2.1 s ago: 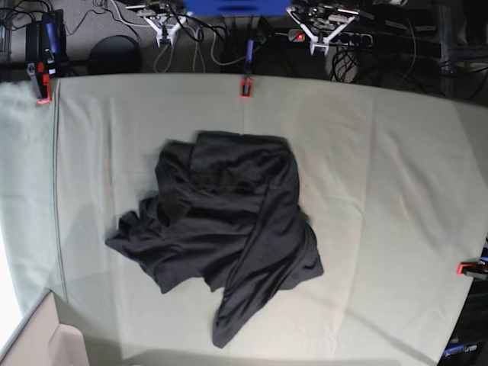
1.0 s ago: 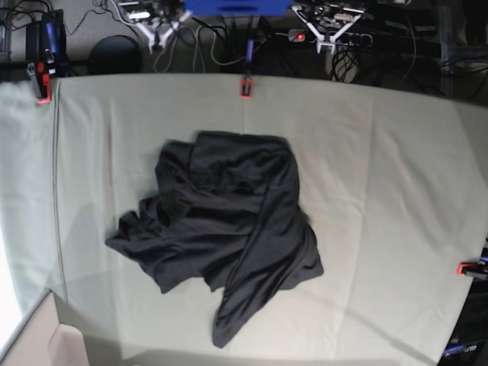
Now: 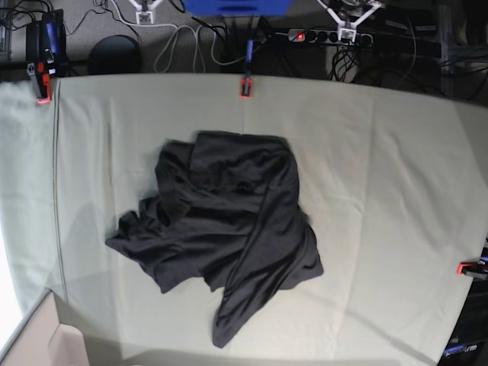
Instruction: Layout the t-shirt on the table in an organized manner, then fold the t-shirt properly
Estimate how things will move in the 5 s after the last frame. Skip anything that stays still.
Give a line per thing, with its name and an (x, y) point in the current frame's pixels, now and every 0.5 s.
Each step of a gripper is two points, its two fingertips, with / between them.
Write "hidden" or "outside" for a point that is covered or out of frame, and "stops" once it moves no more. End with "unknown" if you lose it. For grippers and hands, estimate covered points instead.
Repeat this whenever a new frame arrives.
dark grey t-shirt: (226, 223) (226, 223) (226, 223) (226, 223) (226, 223) (226, 223) (226, 223) (224, 221) (207, 207) (204, 203) (204, 203)
robot's left gripper: (340, 9)/(340, 9) (350, 37)/(350, 36) (358, 114)/(358, 114) (368, 137)/(343, 137) (405, 136)/(382, 140) (404, 134)/(381, 138) (404, 140)/(381, 144) (404, 143)/(381, 146) (398, 150)/(375, 155) (336, 207)/(305, 208) (239, 231)/(207, 224)
robot's right gripper: outside (130, 7)/(130, 7) (126, 88)/(122, 89) (173, 133)/(148, 136) (196, 184)/(173, 188) (156, 208)/(135, 208) (177, 203)/(155, 203) (160, 176)/(158, 176) (125, 137)/(122, 137) (126, 119)/(124, 119) (126, 120)/(124, 120)

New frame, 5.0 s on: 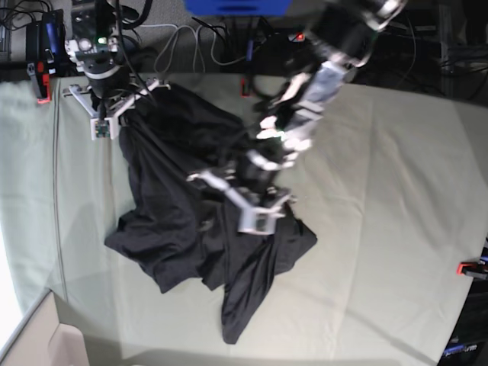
dark grey t-shirt: (204, 203) (204, 203) (204, 202) (222, 189) (250, 168) (260, 159) (254, 162) stops
robot's left gripper: (239, 231)/(207, 224) (239, 234)/(208, 229) (233, 226)/(226, 225) (304, 232)/(302, 232) (413, 155)/(412, 156) (423, 90)/(423, 90) (435, 131)/(425, 149) (408, 183)/(393, 200) (362, 208)/(336, 217) (343, 223)/(316, 229) (337, 217)/(329, 218)
robot's right gripper: (126, 120)/(124, 120) (126, 117)/(124, 118) (128, 117)/(126, 117) (127, 127)/(125, 127) (135, 130)/(133, 130) (141, 131)/(137, 132) (110, 149)/(89, 146) (119, 147)/(90, 143) (115, 148)/(86, 145) (117, 145)/(88, 141) (117, 145)/(88, 141)

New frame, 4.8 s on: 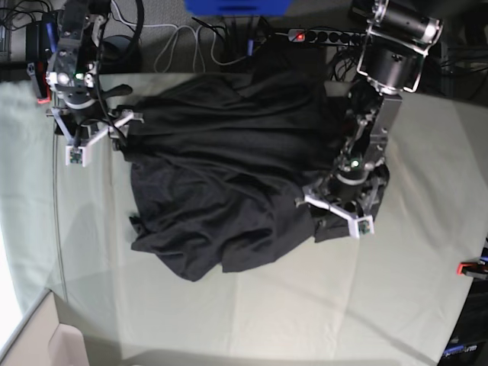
dark grey t-shirt: (252, 162) (252, 162) (255, 159) (258, 157) stops
robot's left gripper: (345, 217)/(319, 223) (335, 213)/(335, 213) (454, 189)/(453, 189) (486, 111)/(486, 111) (483, 109)/(483, 110) (483, 109)/(483, 109) (486, 126)/(486, 127) outside (464, 125)/(459, 145) (385, 237)/(362, 255) (321, 239)/(294, 246)
robot's right gripper: (117, 144)/(89, 141) (117, 144)/(88, 141) (96, 153)/(68, 148) (101, 179)/(72, 173) (147, 223)/(111, 222) (151, 235)/(125, 233) (89, 229)/(88, 229) (4, 198)/(2, 197) (20, 178)/(19, 177) (25, 169)/(24, 168) (29, 169)/(27, 169)

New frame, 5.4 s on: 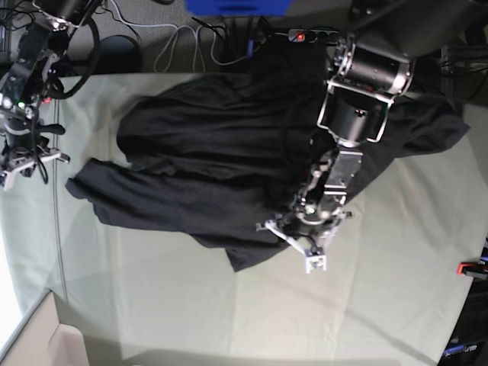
dark grey t-shirt: (259, 155) (273, 174) (285, 186) (296, 189) (296, 190) (296, 191) (296, 191) (288, 191) (263, 183) (258, 178) (255, 174)
robot's left gripper: (305, 236)/(289, 238) (309, 275)/(307, 275) (385, 331)/(384, 331) (307, 328)/(307, 328) (296, 278)/(279, 278) (399, 246)/(361, 266) (402, 228)/(368, 247) (385, 255)/(383, 256) (237, 226)/(234, 225) (223, 194)/(205, 176) (337, 218)/(307, 219)
robot's right gripper: (30, 171)/(29, 171) (34, 175)/(33, 174) (43, 179)/(42, 179) (64, 183)/(63, 183) (59, 177)/(57, 176) (60, 177)/(59, 177) (60, 176)/(59, 176) (60, 176)/(58, 176) (60, 175)/(59, 175) (70, 177)/(50, 172) (70, 177)/(51, 172)

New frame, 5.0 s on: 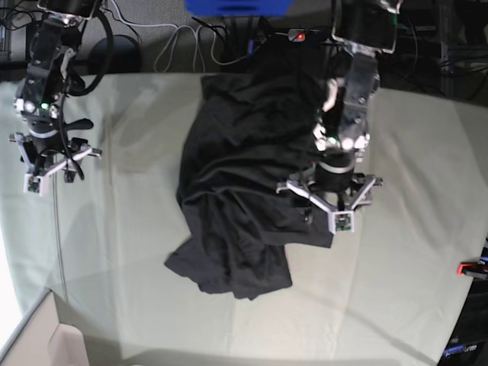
dark grey t-shirt: (255, 174) (255, 174) (270, 173) (285, 174) (294, 175) (294, 175) (295, 175) (290, 182) (274, 198) (258, 223) (239, 279)
robot's left gripper: (337, 218)/(307, 219) (328, 206)/(309, 207) (414, 190)/(413, 190) outside outside outside outside outside outside (470, 274)/(469, 274) outside
robot's right gripper: (70, 177)/(51, 172) (70, 176)/(51, 172) (72, 174)/(52, 169) (75, 174)/(55, 169) (106, 150)/(86, 149) (185, 115)/(162, 120) (226, 109)/(198, 118) (209, 116)/(207, 116) (107, 168)/(105, 169) (67, 209)/(65, 209) (42, 350)/(40, 350)

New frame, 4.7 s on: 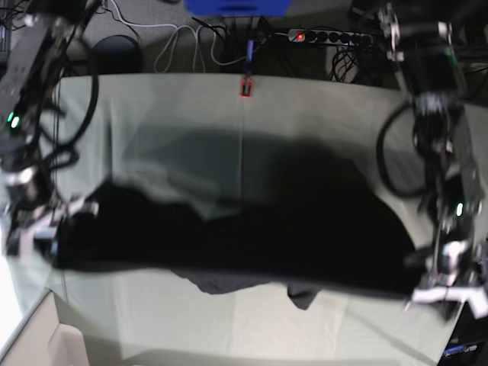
dark grey t-shirt: (252, 244) (230, 303) (229, 309) (242, 280) (257, 249) (268, 224) (268, 213) (268, 206) stops
robot's left gripper: (447, 315)/(447, 315) outside outside (417, 355)/(416, 355) (460, 199)/(460, 199) (446, 147)/(446, 148) (440, 125)/(435, 129) (460, 110)/(443, 131) (455, 121)/(441, 143) (445, 128)/(438, 140) (449, 135)/(448, 136)
robot's right gripper: (53, 257)/(51, 257) outside outside (37, 316)/(35, 316) (83, 179)/(82, 179) (81, 163)/(79, 163) (91, 153)/(77, 156) (82, 136)/(66, 139) (82, 133)/(66, 136) (81, 139)/(65, 142) (82, 139)/(66, 142)

